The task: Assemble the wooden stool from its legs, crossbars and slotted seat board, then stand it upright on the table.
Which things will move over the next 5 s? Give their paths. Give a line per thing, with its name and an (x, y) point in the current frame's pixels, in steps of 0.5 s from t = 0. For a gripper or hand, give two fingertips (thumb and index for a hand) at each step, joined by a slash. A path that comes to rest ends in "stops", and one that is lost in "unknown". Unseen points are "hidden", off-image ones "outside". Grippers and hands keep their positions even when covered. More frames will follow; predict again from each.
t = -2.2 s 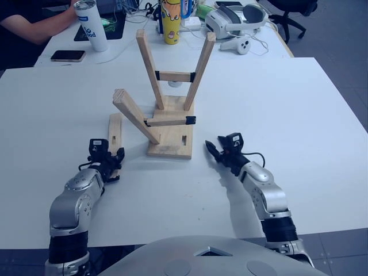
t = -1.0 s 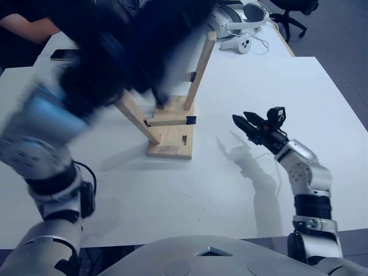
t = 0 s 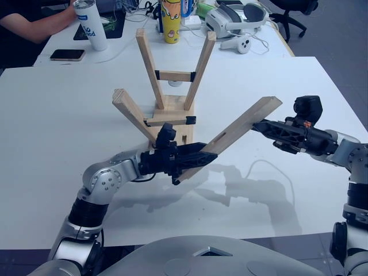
wooden stool leg: (228, 139) (235, 132) (243, 125) (241, 119) (225, 114) (212, 112) (205, 112) (199, 112) (187, 112) (183, 112) (181, 112)
wooden stool with slotted seat: (167, 103) (167, 103) (167, 103) (167, 103) (167, 103) (167, 103) (165, 104) (163, 105) (154, 102) (151, 102) (150, 102)
left gripper: (208, 144)/(218, 156) (199, 145)/(208, 157) (190, 147)/(198, 159) (183, 147)/(191, 160) (180, 146)/(188, 159) (178, 146)/(186, 159) (178, 145)/(187, 158) (179, 144)/(188, 158) (176, 142)/(185, 155) (158, 109)/(174, 124) (146, 84)/(166, 102)
right gripper: (253, 125)/(251, 126) (258, 117)/(255, 117) (263, 109)/(259, 107) (257, 105)/(253, 99) (235, 105)/(234, 95) (216, 108)/(217, 93) (205, 112)/(206, 95) (199, 110)/(199, 95) (183, 110)/(184, 94) (178, 110)/(180, 95) (176, 110)/(178, 95)

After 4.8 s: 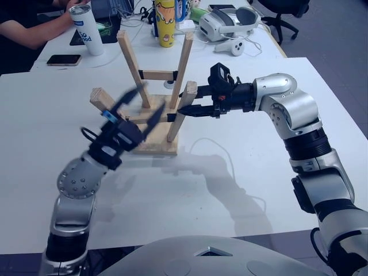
wooden stool leg: (182, 112) (180, 112) (178, 112) (183, 109) (182, 109) (194, 104) (195, 103) (195, 103) (195, 103) (195, 104) (194, 106)
wooden stool with slotted seat: (151, 102) (150, 101) (149, 101) (153, 98) (152, 98) (162, 95) stops
left gripper: (146, 84)/(166, 102) outside outside (24, 47)/(45, 53) (117, 121)/(128, 132) (130, 127)/(139, 136) (121, 125)/(131, 130) (164, 136)/(167, 137) stops
right gripper: (177, 110)/(179, 95) (175, 110)/(177, 95) (172, 110)/(175, 95) (181, 122)/(186, 109) (199, 136)/(209, 126) (189, 138)/(200, 131) (206, 131)/(213, 127) (225, 115)/(227, 113) (227, 64)/(229, 63) outside (192, 31)/(195, 30)

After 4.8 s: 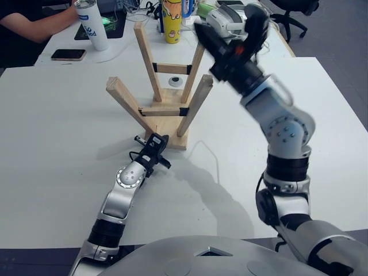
wooden stool leg: (195, 106) (192, 106) (194, 106) (193, 105) (199, 93) (199, 93) (197, 89) (195, 89) (193, 92) (182, 99) (175, 103)
wooden stool with slotted seat: (164, 95) (162, 95) (164, 95) (163, 94) (168, 86) (168, 86) (167, 83) (166, 84) (165, 86) (156, 90) (153, 91)
left gripper: (166, 135)/(168, 136) (165, 135)/(168, 136) (167, 132)/(170, 133) (160, 132)/(163, 133) (157, 140)/(160, 141) (85, 83)/(87, 83) (129, 94)/(132, 94) (105, 91)/(108, 91) (132, 112)/(135, 112) (153, 127)/(155, 128) (154, 132)/(155, 134)
right gripper: (194, 24)/(197, 23) (189, 41)/(192, 40) (233, 97)/(235, 95) (181, 141)/(182, 139) (186, 122)/(188, 121) (248, 71)/(251, 71) (200, 94)/(202, 93) (234, 93)/(236, 92) (195, 118)/(197, 117) (180, 98)/(181, 96) (173, 89)/(173, 87)

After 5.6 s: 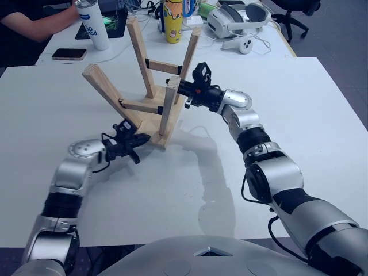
wooden stool leg: (170, 106) (158, 113) (154, 125) (150, 132) (152, 131) (146, 129) (134, 125) (133, 96) (141, 85) (147, 94) (147, 94)
wooden stool with slotted seat: (149, 91) (147, 95) (176, 105) (183, 112) (185, 112) (183, 112) (177, 111) (173, 108) (175, 111) (177, 120) (177, 120)
left gripper: (149, 135)/(151, 137) (130, 138)/(131, 140) (138, 134)/(140, 136) (137, 139)/(139, 141) (139, 148)/(141, 150) (141, 148)/(143, 150) (138, 155)/(140, 157) (128, 144)/(129, 147) (121, 135)/(124, 140) (120, 136)/(124, 142) (128, 131)/(135, 147)
right gripper: (166, 82)/(167, 80) (156, 107)/(157, 104) (160, 119)/(162, 117) (216, 145)/(218, 144) (235, 140)/(237, 139) (220, 145)/(221, 143) (222, 141)/(224, 140) (221, 140)/(223, 137) (224, 146)/(226, 142) (229, 155)/(233, 148) (220, 160)/(226, 141)

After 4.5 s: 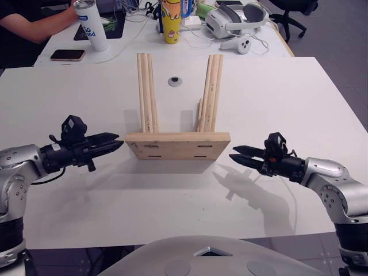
wooden stool leg: (147, 94) (147, 94) (148, 91) (149, 92) (144, 129) (140, 143) (138, 139) (137, 140) (137, 136) (139, 111) (137, 61)
wooden stool with slotted seat: (177, 120) (177, 120) (177, 117) (183, 110) (186, 93) (172, 105) (165, 103) (164, 103) (165, 100) (167, 79) (162, 41)
left gripper: (120, 136)/(124, 142) (128, 131)/(135, 147) (135, 135)/(139, 148) (129, 120)/(132, 126) (114, 90)/(115, 80) (113, 103)/(109, 89) (102, 121)/(96, 108) (110, 164)/(111, 167) (149, 179)/(149, 187) (146, 134)/(148, 136) (139, 63)/(141, 64)
right gripper: (229, 155)/(233, 148) (220, 160)/(226, 141) (212, 150)/(219, 137) (226, 132)/(232, 125) (255, 85)/(257, 94) (260, 94)/(248, 107) (254, 128)/(246, 137) (231, 163)/(232, 159) (208, 169)/(207, 158) (198, 129)/(199, 127) (209, 81)/(211, 79)

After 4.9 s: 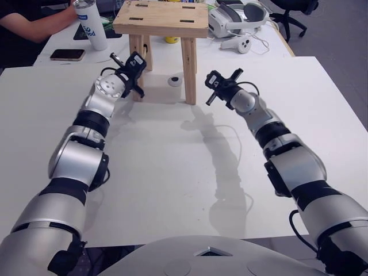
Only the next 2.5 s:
left gripper: (140, 62)/(143, 64) (134, 65)/(137, 66) (128, 68)/(131, 68) (137, 71)/(140, 70) (148, 60)/(151, 60) (143, 59)/(145, 59)
right gripper: (206, 81)/(208, 79) (219, 78)/(221, 77) (232, 75)/(235, 75) (221, 81)/(224, 80) (224, 75)/(227, 75) (223, 76)/(226, 75)
human hand: (81, 6)/(89, 3) (88, 11)/(97, 9) (95, 16)/(104, 15) stops

